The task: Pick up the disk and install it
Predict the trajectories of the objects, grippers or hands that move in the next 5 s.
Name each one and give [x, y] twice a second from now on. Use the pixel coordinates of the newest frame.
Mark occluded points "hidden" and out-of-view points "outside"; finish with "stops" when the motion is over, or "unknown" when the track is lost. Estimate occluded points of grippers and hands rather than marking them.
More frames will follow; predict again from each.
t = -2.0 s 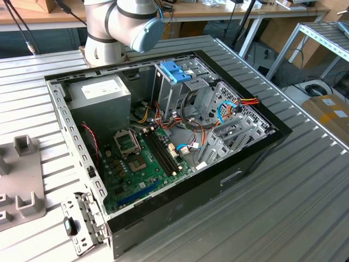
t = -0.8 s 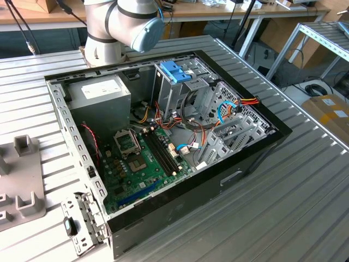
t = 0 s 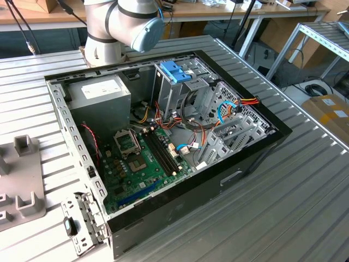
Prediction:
hard disk in blue caddy: hidden hidden hidden hidden hidden [1, 74] [2, 72] [3, 69] [4, 66] [5, 63] [6, 60]

